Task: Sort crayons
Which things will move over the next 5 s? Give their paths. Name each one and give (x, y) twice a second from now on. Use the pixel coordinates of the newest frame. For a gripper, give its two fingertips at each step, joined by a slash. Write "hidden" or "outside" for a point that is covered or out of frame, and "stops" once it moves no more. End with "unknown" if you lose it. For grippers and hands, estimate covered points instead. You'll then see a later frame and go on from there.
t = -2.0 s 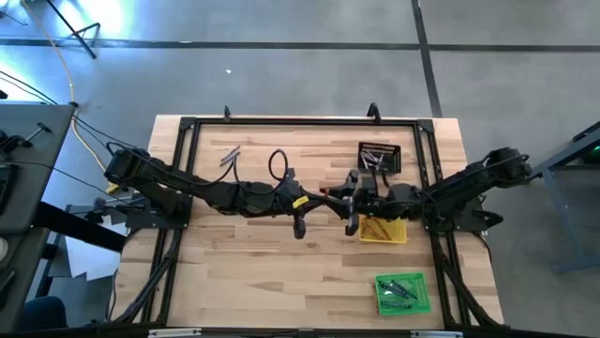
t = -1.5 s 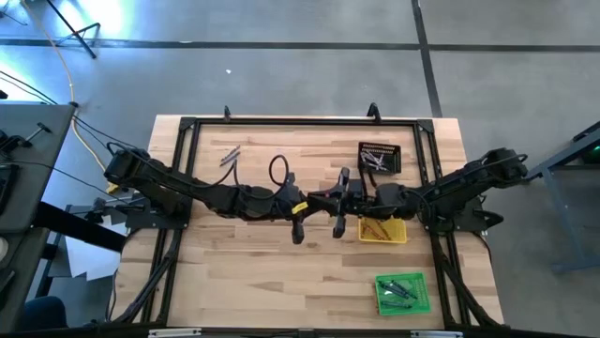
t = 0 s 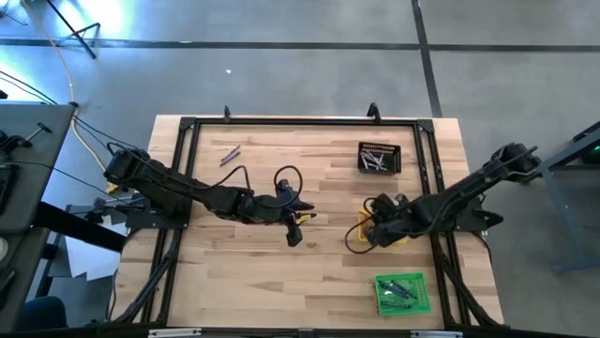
robot's left gripper: (314, 208)/(316, 214) (314, 210)/(315, 216) (314, 210)/(315, 216) (299, 211)/(301, 217) (250, 183)/(253, 187) (237, 161)/(241, 165) (221, 163)/(225, 166) (227, 160)/(231, 163) (226, 159)/(230, 161) (227, 162)/(231, 165) (228, 164)/(230, 165)

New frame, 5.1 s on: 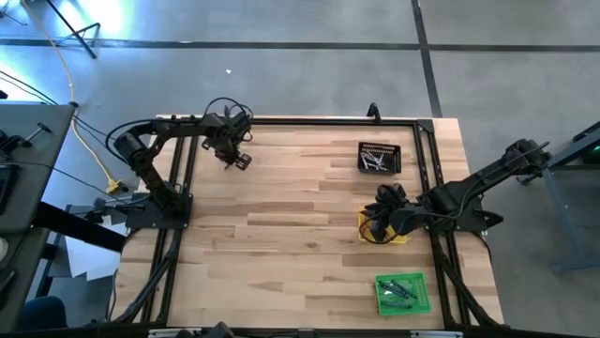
dark green crayon: (232, 161) (239, 163) (274, 172) (309, 181) (320, 194) (326, 208) (328, 210) (328, 207) (329, 203) (344, 206) hidden
robot's left gripper: (228, 165)/(229, 166) (236, 165)/(236, 166) (278, 166)/(278, 167) (312, 183)/(312, 183) (327, 203)/(327, 203) (328, 213)/(328, 213) (329, 212)/(329, 212) (330, 210)/(330, 211) (330, 207)/(330, 208) (327, 204)/(328, 211) (320, 215)/(321, 221)
robot's right gripper: (362, 212)/(364, 209) (364, 211)/(367, 208) (367, 204)/(369, 201) (358, 193)/(360, 189) (346, 202)/(347, 198) (331, 208)/(333, 203) (330, 210)/(331, 205) (327, 207)/(328, 202) (327, 203)/(327, 203) (341, 188)/(341, 187) (366, 245)/(366, 245)

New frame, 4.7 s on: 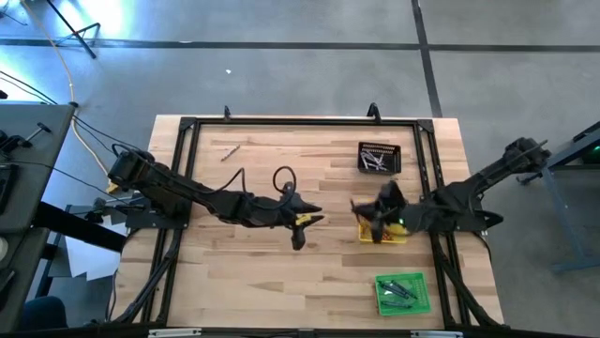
dark green crayon: (354, 208) hidden hidden hidden hidden hidden (390, 296) stops
robot's left gripper: (323, 210)/(324, 215) (319, 218)/(321, 224) (317, 224)/(319, 230) (316, 230)/(317, 236) (312, 228)/(313, 234) (263, 192)/(266, 197) (234, 161)/(237, 165) (230, 150)/(234, 153) (226, 153)/(229, 156) (227, 158)/(229, 160) (228, 163)/(228, 164)
robot's right gripper: (352, 205)/(352, 205) (378, 269)/(378, 269) (396, 291)/(396, 291) (401, 295)/(403, 293) (397, 295)/(401, 289) (366, 263)/(370, 256) (360, 247)/(363, 239) (359, 242)/(362, 234) (357, 237)/(360, 229) stops

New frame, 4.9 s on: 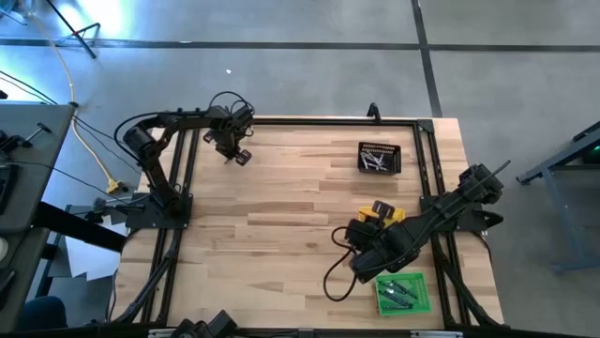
light gray crayon: (232, 157) (253, 161) (274, 166) (295, 170) (313, 193) (323, 207) stops
robot's left gripper: (227, 160)/(227, 160) (252, 159)/(252, 159) (287, 160)/(287, 160) (293, 173)/(293, 173) (319, 203)/(319, 203) (324, 209)/(324, 209) (325, 208)/(325, 208) (325, 208)/(325, 208) (325, 207)/(325, 207) stops
robot's right gripper: (358, 234)/(361, 227) (365, 225)/(369, 218) (369, 195)/(373, 189) (352, 185)/(357, 180) (339, 191)/(341, 186) (321, 206)/(323, 199) (321, 207)/(322, 200) (321, 204)/(321, 203) (321, 206)/(321, 205) stops

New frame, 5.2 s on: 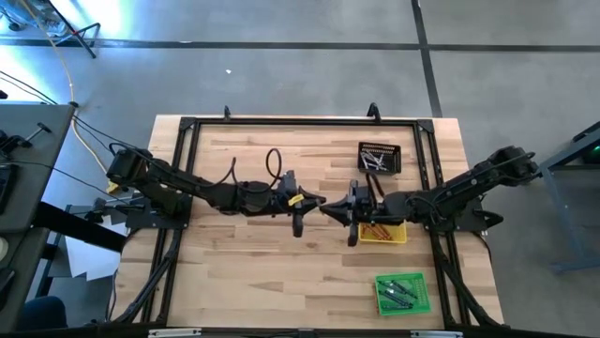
light gray crayon: (321, 205) (322, 198) (322, 188) stops
robot's left gripper: (326, 202)/(326, 202) (329, 197)/(329, 197) (330, 187)/(330, 187) stops
robot's right gripper: (320, 207)/(320, 207) (320, 200)/(320, 200) (319, 187)/(319, 187) (317, 186)/(317, 186) (317, 186)/(317, 186) (317, 186)/(317, 186) (317, 187)/(317, 187) (317, 187)/(317, 187) (317, 188)/(317, 188) (323, 184)/(323, 184) (323, 184)/(323, 184)

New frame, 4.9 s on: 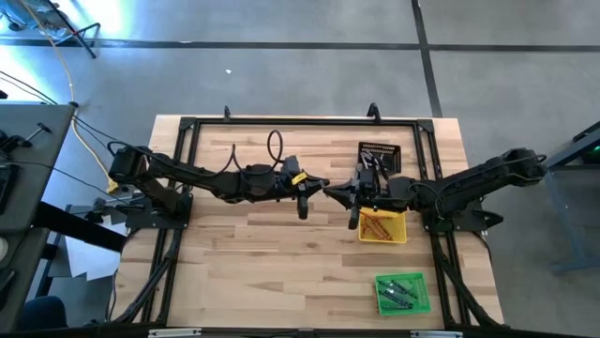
light gray crayon: (324, 188) (324, 187) (323, 185) (323, 185) (324, 184) (326, 191) (322, 228) (322, 228) hidden hidden hidden
robot's left gripper: (330, 189)/(330, 189) (330, 188)/(330, 188) (330, 186)/(330, 186) (330, 186)/(330, 186) (330, 186)/(330, 186) (330, 186)/(330, 186) (324, 199)/(324, 199) (306, 229)/(307, 230) (301, 242)/(301, 248) (295, 248)/(295, 254) (278, 259)/(278, 265)
robot's right gripper: (323, 184)/(323, 184) (323, 182)/(323, 182) (323, 180)/(323, 180) (323, 180)/(323, 180) (323, 180)/(323, 180) (327, 175)/(327, 175) (328, 186)/(328, 186) (336, 212)/(337, 211) (337, 235)/(339, 229) (333, 233)/(333, 224) (327, 230)/(325, 222)

